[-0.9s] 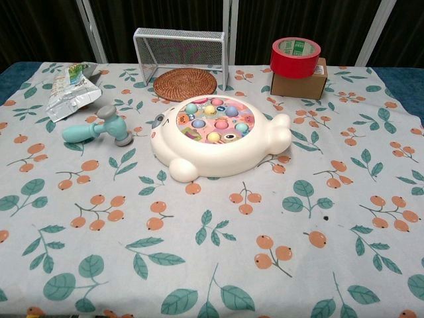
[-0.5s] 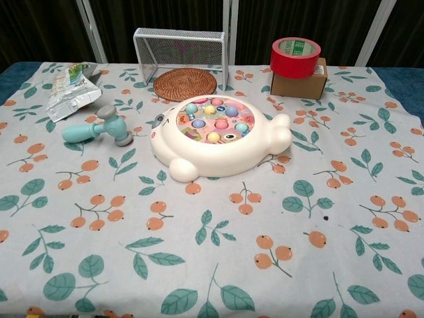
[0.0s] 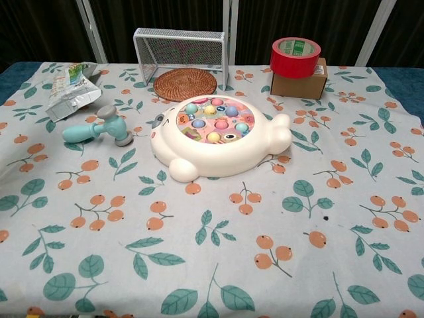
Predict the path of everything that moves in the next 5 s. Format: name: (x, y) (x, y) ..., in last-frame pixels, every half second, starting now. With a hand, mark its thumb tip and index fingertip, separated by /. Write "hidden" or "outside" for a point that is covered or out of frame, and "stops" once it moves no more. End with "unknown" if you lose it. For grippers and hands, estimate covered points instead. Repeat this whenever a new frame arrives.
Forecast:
teal toy hammer: (101, 128) (101, 128) (101, 128) (101, 128) (101, 128) (101, 127) (103, 114) (135, 87) (157, 84) (168, 85) (177, 89)
five-fingered robot hand: outside (78, 125)/(99, 95) (90, 133)/(105, 104) (98, 138)/(108, 109) (102, 136)/(109, 108) (104, 133)/(110, 109) (107, 120)/(113, 97) (140, 94)/(149, 68) (162, 92)/(173, 67) (173, 93)/(185, 68) (182, 98)/(196, 72)

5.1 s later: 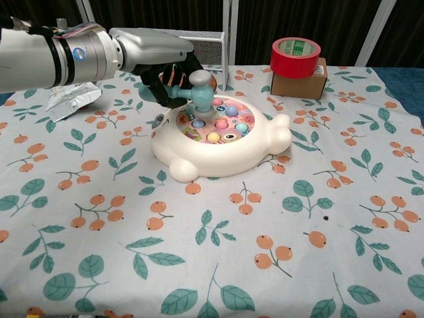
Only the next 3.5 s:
teal toy hammer: (181, 93) (182, 101) (178, 103) (157, 85) (110, 99) (106, 122) (106, 127) (108, 122)
five-fingered robot hand: (186, 101)/(201, 76) (187, 110)/(202, 85) (183, 113)/(198, 87) (164, 94)/(175, 67) (116, 106)/(122, 80) (111, 129)/(120, 105) (107, 136)/(118, 115) (111, 130)/(120, 103)

